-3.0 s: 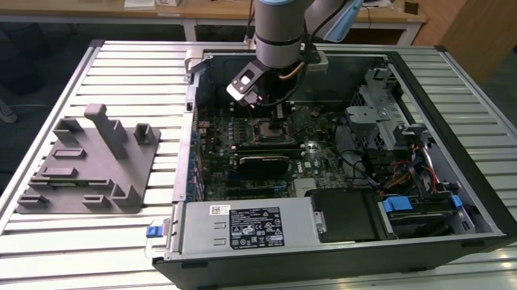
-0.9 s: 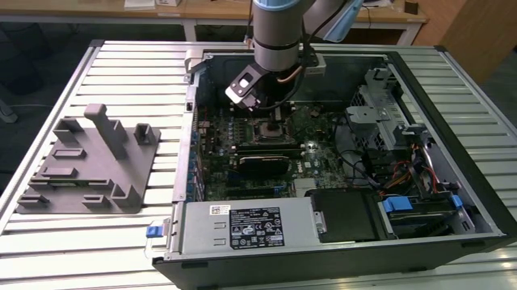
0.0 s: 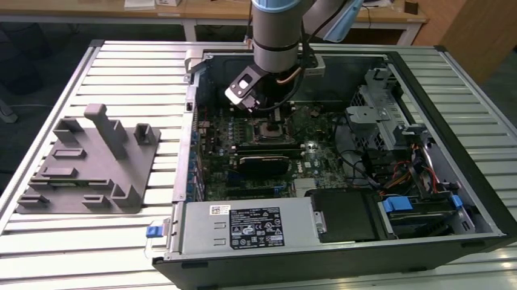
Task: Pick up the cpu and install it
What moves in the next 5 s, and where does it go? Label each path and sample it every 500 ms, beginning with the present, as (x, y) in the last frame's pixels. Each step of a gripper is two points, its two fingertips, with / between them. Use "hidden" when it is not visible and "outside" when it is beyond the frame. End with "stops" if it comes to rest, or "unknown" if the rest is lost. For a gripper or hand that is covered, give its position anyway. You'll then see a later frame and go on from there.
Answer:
gripper: (272, 128)/(272, 128) (272, 128)/(272, 128) (272, 128)/(272, 128) (272, 125)/(272, 125) (273, 122)/(273, 122) (273, 118)/(273, 118) (274, 114)/(274, 114) (275, 110)/(275, 110) stops

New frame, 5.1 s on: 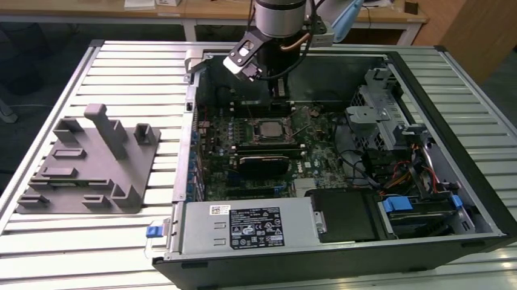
gripper: (275, 109)/(275, 109) (275, 106)/(275, 106) (276, 103)/(276, 103) (277, 102)/(277, 102) (281, 102)/(281, 102) (288, 102)/(288, 102) (296, 102)/(296, 102) (304, 102)/(304, 102) (311, 102)/(311, 102) (317, 103)/(317, 103) (318, 106)/(318, 106)

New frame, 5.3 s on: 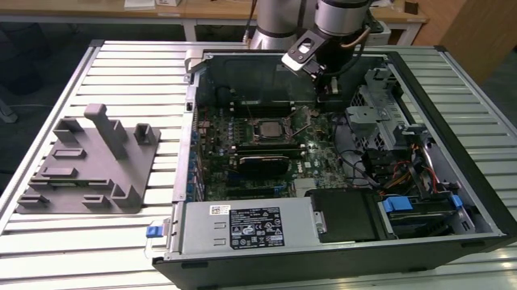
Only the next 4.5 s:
metal CPU socket retention bracket: (298, 121) (298, 121) (298, 121) (298, 121) (298, 121) (298, 121) (291, 118) (282, 122) (272, 128) (272, 128)
gripper: (318, 107)/(318, 107) (319, 109)/(319, 109) (321, 110)/(321, 110) (320, 112)/(320, 112) (319, 114)/(319, 114) (313, 114)/(313, 114) (303, 115)/(303, 114) (295, 115)/(295, 114) (290, 115)/(290, 115) (289, 115)/(289, 115)

